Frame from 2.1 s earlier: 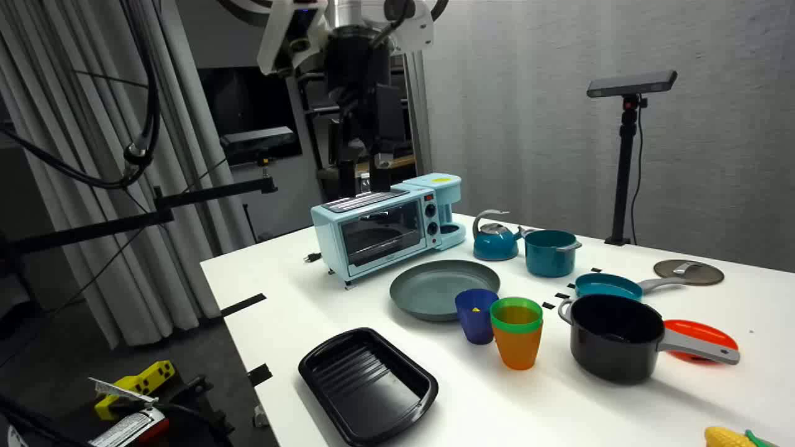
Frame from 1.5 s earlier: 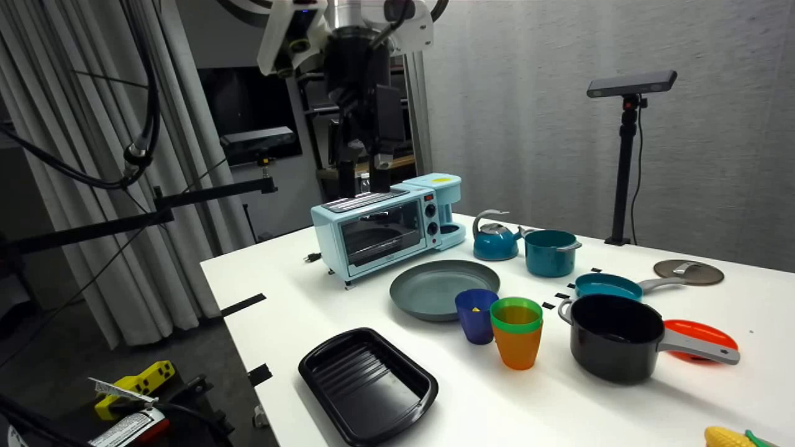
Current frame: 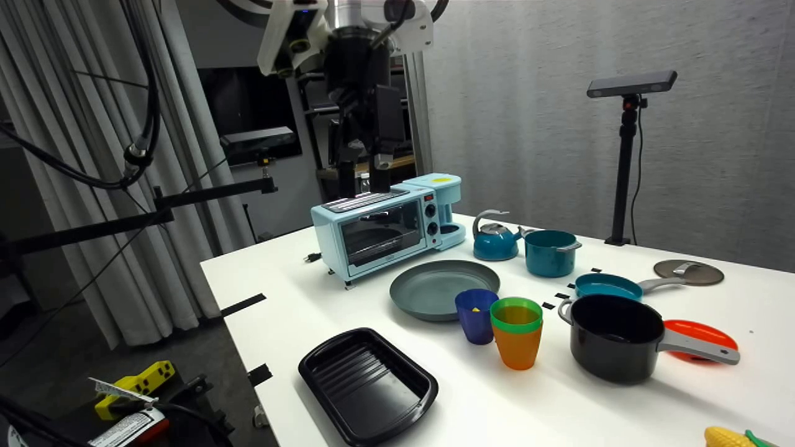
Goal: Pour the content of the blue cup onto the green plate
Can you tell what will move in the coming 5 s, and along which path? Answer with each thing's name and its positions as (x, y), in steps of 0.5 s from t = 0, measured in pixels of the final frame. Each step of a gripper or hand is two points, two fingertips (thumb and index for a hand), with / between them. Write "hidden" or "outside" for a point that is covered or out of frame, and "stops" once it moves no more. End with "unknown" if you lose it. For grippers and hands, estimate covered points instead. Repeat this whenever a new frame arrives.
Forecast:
gripper: (381, 191)/(350, 198) (381, 191)/(350, 198) (381, 191)/(350, 198) (381, 193)/(348, 199) (388, 191)/(348, 198) (408, 187)/(363, 195) (409, 187)/(364, 195) (425, 185)/(375, 199) (452, 196)/(400, 209) (467, 203)/(415, 214) (460, 214)/(410, 226)

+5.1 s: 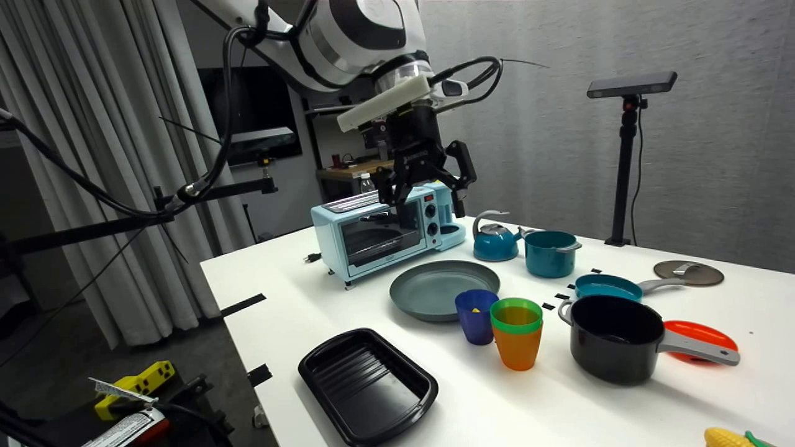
gripper: (460, 216)/(409, 227) (488, 218)/(434, 233) (507, 223)/(454, 238) (502, 227)/(449, 242) (504, 227)/(451, 242) (504, 227)/(451, 243) (503, 227)/(451, 243) (495, 231)/(444, 245) (493, 232)/(443, 246) stops

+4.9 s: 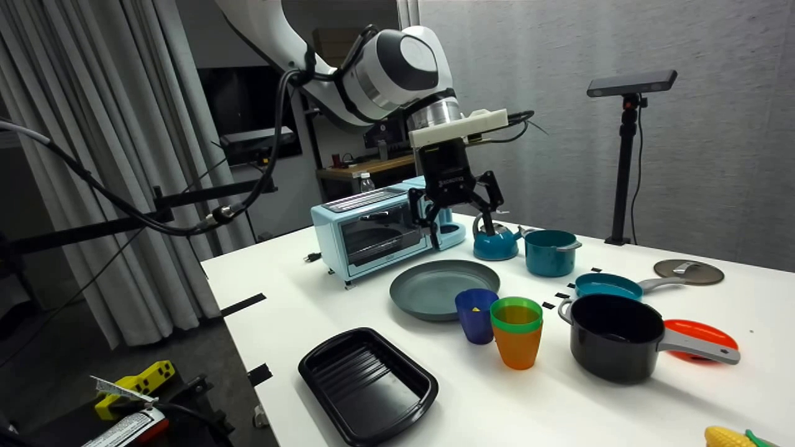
blue plastic cup: (477, 315) (477, 315) (477, 315) (477, 315) (477, 315) (477, 315) (477, 315) (477, 315) (468, 324) (468, 330) (475, 330)
gripper: (490, 235)/(440, 248) (485, 239)/(434, 250) (482, 242)/(431, 252) (484, 241)/(433, 251) (485, 240)/(436, 251) (485, 280)/(439, 292) (489, 295)/(444, 307) (480, 310)/(433, 318) (456, 332)/(424, 333) (448, 332)/(443, 332) (461, 331)/(457, 332)

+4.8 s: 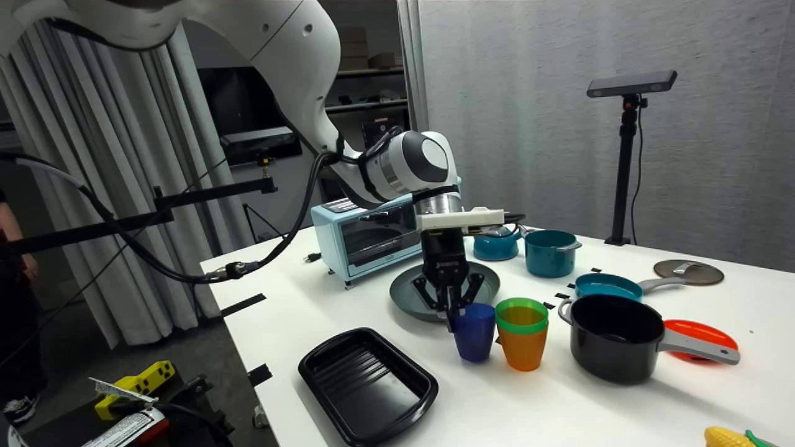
blue plastic cup: (473, 332) (479, 327) (484, 317) (488, 313) (491, 311) (490, 316) stops
human hand: (26, 276)/(32, 282) (47, 272)/(57, 281) (76, 258)/(87, 264) (64, 264)/(74, 271) (50, 269)/(58, 277) (25, 272)/(31, 277) outside outside outside outside outside
gripper: (457, 331)/(453, 332) (465, 327)/(461, 328) (471, 319)/(468, 320) stops

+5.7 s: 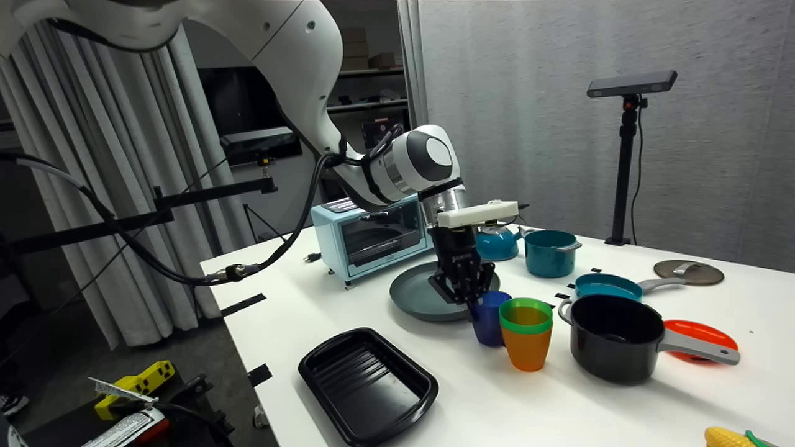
blue plastic cup: (489, 318) (489, 318) (490, 318) (493, 316) (496, 314) (497, 314) (507, 307) (523, 296) (536, 285) (549, 274) (562, 258)
gripper: (477, 320)/(474, 321) (477, 320)/(474, 321) (477, 320)/(474, 321) (482, 318)/(479, 319) (482, 317)/(479, 318) (482, 317)/(479, 318) (493, 312)/(491, 314) (511, 303)/(509, 305) (526, 296)/(525, 298) (540, 286)/(539, 288) (554, 272)/(553, 275)

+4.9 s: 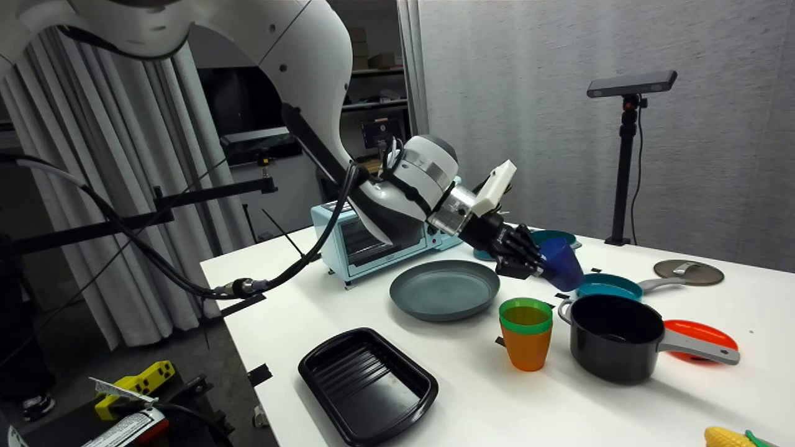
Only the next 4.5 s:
blue plastic cup: (560, 263) (570, 227) (581, 191) (584, 157) (578, 138) (565, 120) (556, 114) (549, 108) (534, 97) (519, 89)
gripper: (552, 274)/(552, 276) (576, 243)/(576, 246) (586, 200)/(587, 202) (584, 165)/(586, 167) (578, 145)/(580, 147) (566, 127)/(568, 128) (559, 121)/(562, 123) (554, 115)/(556, 116) (540, 103)/(542, 104) (524, 94)/(527, 95)

